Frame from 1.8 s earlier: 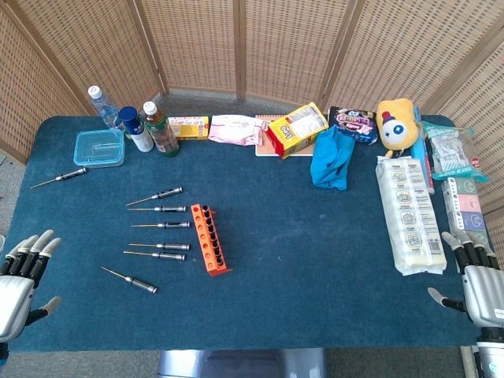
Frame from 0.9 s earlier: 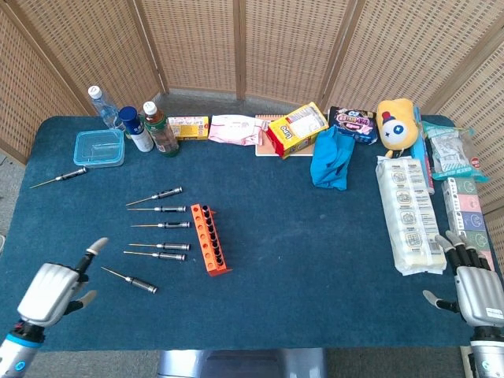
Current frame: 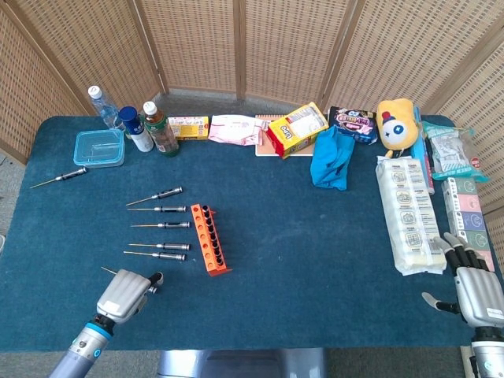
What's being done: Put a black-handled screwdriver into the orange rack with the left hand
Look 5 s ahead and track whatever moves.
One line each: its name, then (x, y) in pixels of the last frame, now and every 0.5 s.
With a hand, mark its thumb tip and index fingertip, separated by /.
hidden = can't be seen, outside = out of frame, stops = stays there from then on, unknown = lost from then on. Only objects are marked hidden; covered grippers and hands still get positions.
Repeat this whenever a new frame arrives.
black-handled screwdriver: (131, 280) (131, 280) (131, 280) (131, 280) (131, 281) (131, 282) (137, 278) (138, 275) (133, 270) (127, 265) (139, 268)
left hand: (146, 298)/(160, 283) (139, 295)/(152, 280) (139, 294)/(150, 281) (141, 292)/(152, 282) (143, 291)/(152, 283) (144, 291)/(151, 285) (143, 292)/(149, 288) (140, 291)/(147, 287) (131, 289)/(139, 281) (121, 288)/(131, 276) (131, 286)/(141, 273)
right hand: (422, 294)/(434, 238) (421, 295)/(433, 239) (419, 296)/(429, 240) (419, 297)/(429, 240) (419, 297)/(429, 240) (419, 298)/(429, 240) (419, 298)/(429, 240) (419, 298)/(429, 240) (418, 298)/(427, 241) (417, 299)/(426, 243) (416, 300)/(423, 244)

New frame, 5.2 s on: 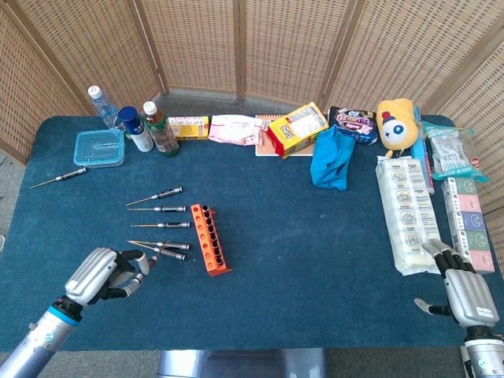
black-handled screwdriver: (145, 270) (166, 271) (178, 273) (180, 268) (182, 266) (183, 267) (184, 266) (187, 263) (190, 262) (194, 262) (202, 262)
left hand: (136, 285)/(146, 272) (156, 283)/(162, 272) (169, 283)/(173, 273) (171, 276)/(175, 268) (175, 273)/(178, 264) (176, 273)/(179, 264) (176, 272)/(180, 263) (179, 268)/(182, 260) (182, 267)/(185, 257) (186, 266)/(189, 257) (192, 264)/(199, 251)

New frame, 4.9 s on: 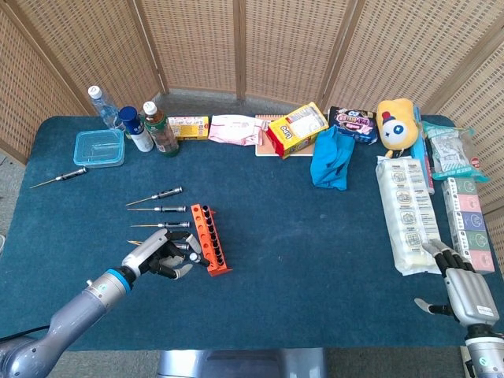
left hand: (191, 265)/(199, 252) (193, 259)/(201, 246) (186, 248)/(194, 235) (189, 248)/(197, 235) (195, 250)/(203, 237) (200, 251)/(209, 238) (202, 252)/(212, 240) (200, 249)/(208, 235) (184, 241)/(192, 227) (155, 254)/(164, 211) (105, 273)/(110, 211)

